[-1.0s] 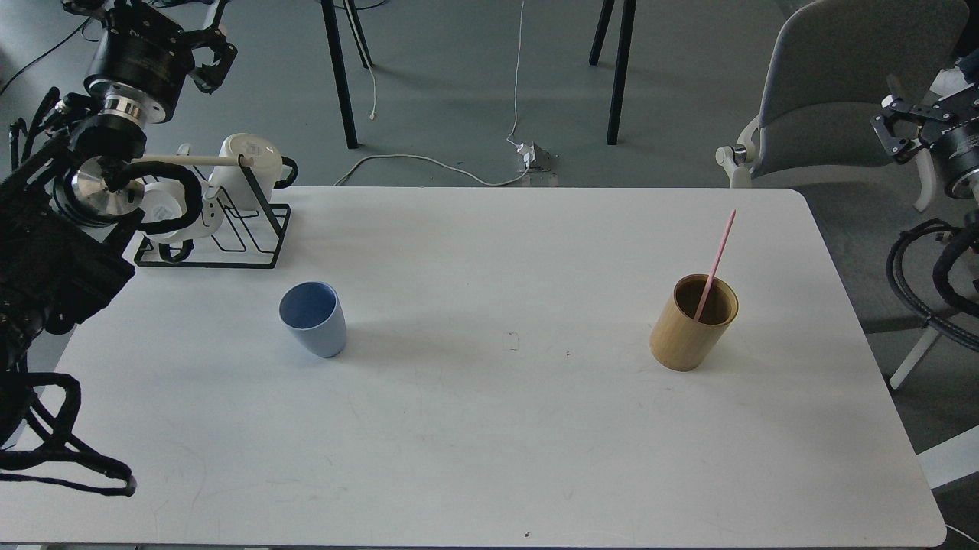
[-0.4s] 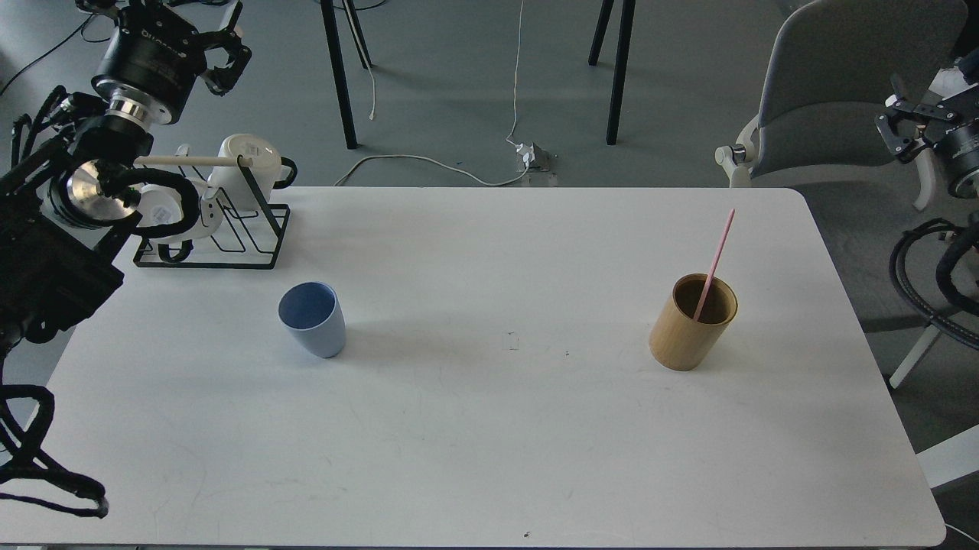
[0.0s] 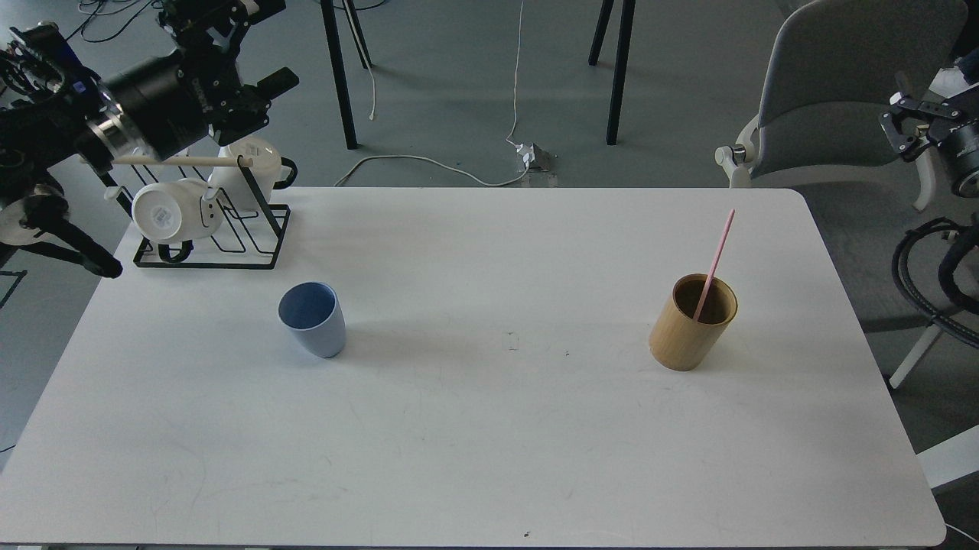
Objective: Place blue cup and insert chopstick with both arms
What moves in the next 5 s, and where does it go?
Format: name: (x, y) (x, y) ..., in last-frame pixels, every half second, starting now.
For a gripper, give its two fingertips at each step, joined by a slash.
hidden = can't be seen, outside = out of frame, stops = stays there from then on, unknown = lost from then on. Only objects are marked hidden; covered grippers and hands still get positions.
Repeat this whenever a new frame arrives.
blue cup: (314, 319) (314, 319) (314, 319) (314, 319) (323, 314) (400, 265) (566, 345) (553, 351) (545, 353) stops
robot's left gripper: (278, 4)/(294, 76) (320, 186)/(277, 176) (324, 273)/(291, 249) (295, 294)/(267, 270) (302, 290)/(300, 288) (362, 235)/(360, 233) (558, 305)/(557, 303) (544, 314)/(543, 311) (552, 327)/(530, 287) (529, 67)/(492, 101) outside
robot's right gripper: outside/(907, 68) outside/(913, 68) outside/(926, 64) outside/(925, 71) outside/(939, 70) outside/(956, 65) outside outside outside outside outside/(905, 38)

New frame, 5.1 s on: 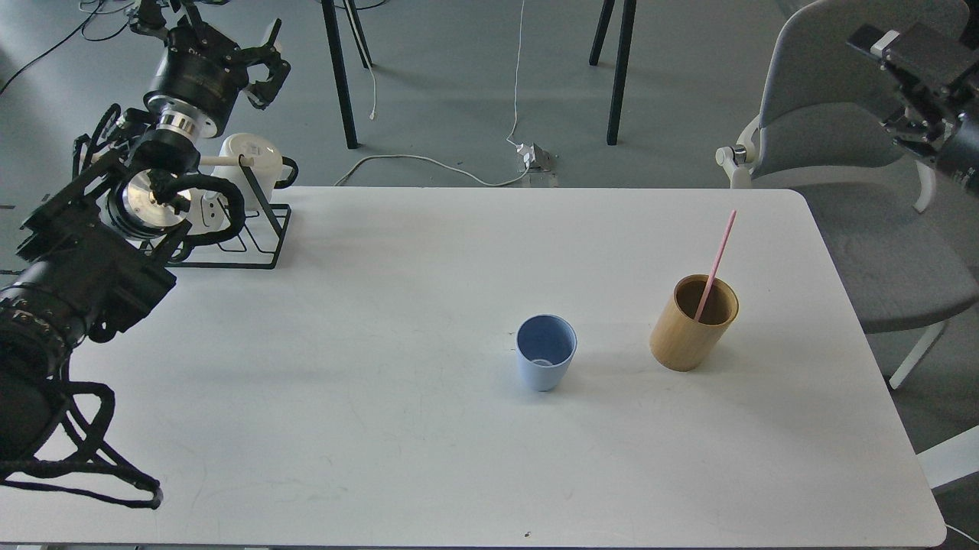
pink chopstick: (710, 283) (710, 283) (710, 283) (720, 266) (733, 187) (613, 191) (566, 270) (554, 291) (534, 307) (523, 310) (522, 310)
robot's left gripper: outside/(292, 24) (186, 8)/(254, 61) (198, 24)/(263, 76) (185, 14)/(252, 68) (170, 10)/(239, 63) (163, 6)/(232, 60) outside/(202, 52) outside/(204, 54) outside/(202, 53) (154, 4)/(224, 58) (182, 12)/(250, 65)
robot's right gripper: (873, 14)/(876, 74) (735, 207)/(773, 215) (708, 248)/(726, 249) (716, 248)/(716, 248) (771, 118)/(772, 118) (605, 148)/(606, 148) (568, 238)/(569, 238) (549, 248)/(563, 247) (560, 148)/(603, 155) outside outside/(876, 22)

